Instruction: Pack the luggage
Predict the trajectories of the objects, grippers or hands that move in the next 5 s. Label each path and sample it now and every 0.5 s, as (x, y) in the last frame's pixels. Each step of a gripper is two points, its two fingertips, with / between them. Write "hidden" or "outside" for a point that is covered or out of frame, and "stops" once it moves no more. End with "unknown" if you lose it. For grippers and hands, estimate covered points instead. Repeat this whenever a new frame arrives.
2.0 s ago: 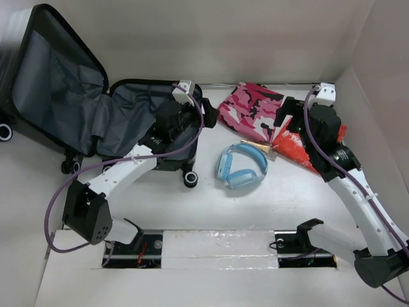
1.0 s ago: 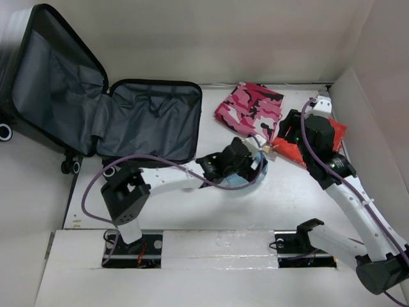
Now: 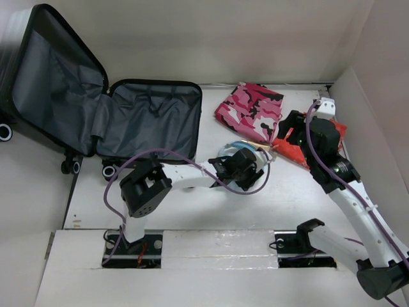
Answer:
light blue headphones: (240, 164) (234, 141) (132, 113) (138, 122) stops
gold cosmetic tube: (256, 146) (256, 146) (256, 146) (256, 146) (256, 145) (256, 145) (249, 152) (241, 157) (238, 156) stops
robot's left gripper: (247, 177)/(253, 184) (247, 145)/(254, 151) (146, 102)/(153, 98) (158, 109)/(180, 99) (191, 130)/(210, 129) (193, 130)/(211, 129) (193, 130)/(212, 130) (192, 129)/(211, 128) (186, 123)/(205, 122) (182, 123)/(201, 122) (166, 121)/(185, 117)
robot's right gripper: (282, 121)/(299, 125) (282, 121)/(299, 124) (265, 126)/(281, 127) (250, 142)/(262, 142) (250, 139)/(264, 139) (249, 142)/(259, 141) (246, 150)/(257, 149) (245, 155)/(253, 154) (237, 156)/(247, 154) (236, 160)/(245, 159) (236, 155)/(236, 155)

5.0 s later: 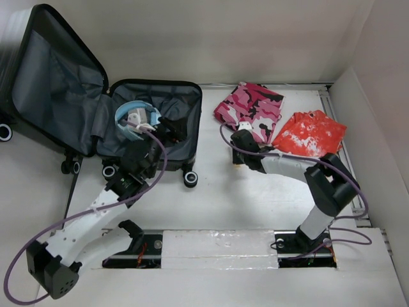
gold cosmetic tube: (237, 155) hidden hidden (176, 143) (176, 143) hidden hidden (176, 143) stops
brown eyeshadow palette: (262, 152) (262, 152) (262, 152) (262, 152) (258, 154) (248, 161) (241, 165) (238, 166) (197, 143) (178, 134) (181, 139)
robot's left gripper: (166, 121)/(185, 117) (161, 124)/(182, 119) (200, 141)/(222, 142) (209, 141)/(229, 144) (204, 142)/(224, 144) (199, 139)/(220, 141) (193, 138)/(214, 139) (162, 132)/(183, 125) (154, 134)/(174, 126) (159, 138)/(179, 132) (198, 129)/(216, 127)
robot's right gripper: (236, 155)/(236, 155) (185, 108)/(197, 105) (260, 142)/(272, 144) (262, 144)/(272, 146) (257, 141)/(270, 144) (241, 156)/(255, 157) (234, 165)/(248, 164) (232, 164)/(244, 163) (176, 123)/(187, 120) (166, 131)/(182, 128) (234, 95)/(251, 97)

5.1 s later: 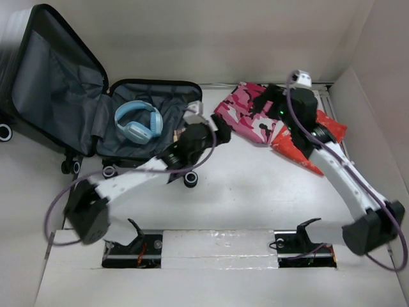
pink camouflage garment: (251, 112) (251, 112) (251, 112) (251, 111) (251, 110) (253, 106) (212, 97) (191, 72) (155, 84) (151, 103) (153, 123)
robot's left gripper: (212, 130)/(230, 127) (237, 140)/(251, 129) (239, 138)/(247, 126) (245, 130)/(247, 127) (243, 127)/(244, 125) (250, 100)/(252, 100) (205, 67)/(206, 66) (172, 43)/(173, 43) (146, 54)/(147, 54) (147, 118)/(148, 117) (126, 136)/(136, 124)
robot's right gripper: (254, 99)/(272, 103) (274, 125)/(293, 129) (271, 133)/(288, 135) (273, 135)/(290, 136) (275, 135)/(292, 135) (270, 131)/(287, 131) (260, 125)/(276, 123) (258, 122)/(274, 119) (251, 127)/(266, 122) (244, 141)/(260, 136) (247, 143)/(264, 141)

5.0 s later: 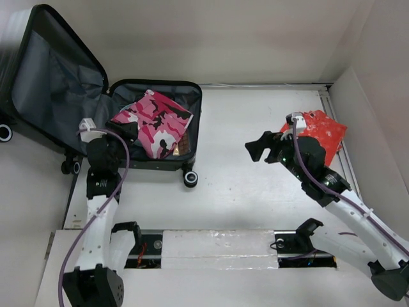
red and white garment: (311, 140) (311, 140) (311, 140) (310, 140) (275, 133) (256, 127) (254, 125) (255, 125) (259, 121) (250, 108) (189, 97)
robot's left gripper: (125, 134)/(135, 123) (192, 105)/(206, 101) (266, 149)/(281, 150) (276, 145)/(280, 145) (241, 136)/(243, 136) (216, 124)/(230, 120) (224, 142)/(236, 135) (234, 141)/(241, 133) (240, 136)/(241, 135) (241, 102)/(243, 101) (171, 94)/(173, 93)
robot's right gripper: (247, 143)/(265, 141) (278, 102)/(297, 105) (292, 98)/(315, 103) (276, 110)/(297, 112) (264, 117)/(284, 117) (256, 119)/(275, 119) (258, 122)/(277, 121) (261, 123)/(280, 122) (262, 125)/(281, 123) (263, 124)/(281, 122) (261, 123)/(279, 120)

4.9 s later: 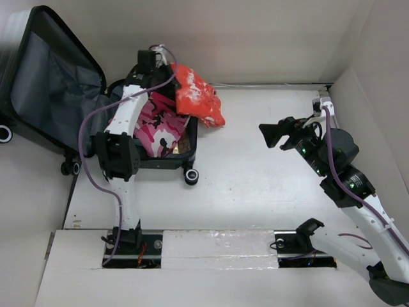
gold cosmetic tube: (176, 142) (176, 142) (176, 142) (176, 142) (176, 142) (176, 142) (177, 142) (178, 141) (178, 141) (178, 141) (186, 143)
pink camouflage garment: (152, 123) (151, 124) (150, 125) (150, 125) (150, 125) (150, 125) (152, 125) (154, 125) (154, 125) (154, 125) (162, 126)
red and white garment: (196, 95) (167, 102) (144, 107) (141, 107) (141, 107) (141, 107) (144, 107) hidden hidden hidden hidden
astronaut-print suitcase: (97, 100) (97, 100) (97, 100) (97, 100) (97, 100) (98, 100) (129, 105) (151, 115) (151, 115) (151, 115) (160, 115)
robot's left gripper: (180, 87)/(182, 86) (131, 97)/(133, 95) (110, 117)/(118, 109) (57, 128)/(70, 109) (33, 147)/(41, 131) (42, 128)/(43, 126) (111, 129)/(114, 128) (165, 121)/(181, 126) (111, 73)/(124, 66) (87, 101)/(93, 93) (102, 127)/(105, 122)
robot's right gripper: (262, 123)/(279, 120) (260, 124)/(277, 120) (257, 128)/(274, 123) (238, 146)/(251, 139) (235, 156)/(247, 148) (233, 161)/(245, 152) (231, 158)/(244, 151) (229, 141)/(243, 136) (233, 123)/(233, 123) (219, 102)/(226, 103) (204, 107)/(211, 107)

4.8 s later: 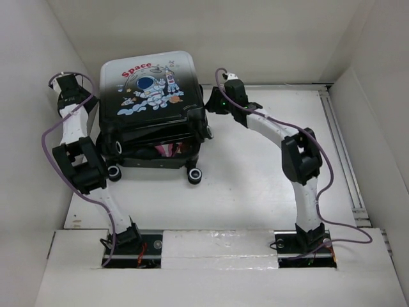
gold cosmetic tube: (178, 141) (199, 145) hidden hidden hidden hidden hidden hidden hidden hidden hidden
pink camouflage garment: (154, 125) (177, 128) (223, 144) hidden hidden hidden (223, 142) (228, 139) (233, 136) (233, 136) hidden
astronaut-print suitcase: (152, 115) (174, 116) (217, 131) (216, 132) (217, 132) (217, 132) (217, 131) (218, 130) (221, 130) (221, 130) (216, 130)
robot's left gripper: (91, 108)/(96, 102) (124, 124)/(128, 119) (154, 142)/(161, 134) (148, 148)/(153, 141) (159, 166)/(160, 158) (156, 150)/(155, 143) (160, 130)/(162, 128) (176, 148)/(178, 146) (168, 143)/(181, 133) (153, 79)/(165, 66) (161, 112)/(170, 101)
robot's right gripper: (206, 106)/(213, 106) (226, 110)/(233, 111) (262, 106)/(269, 108) (263, 108)/(273, 111) (260, 119)/(271, 121) (253, 127)/(266, 127) (267, 103)/(271, 104) (244, 76)/(249, 75) (216, 71)/(233, 68) (279, 140)/(279, 140) (270, 156)/(270, 156)

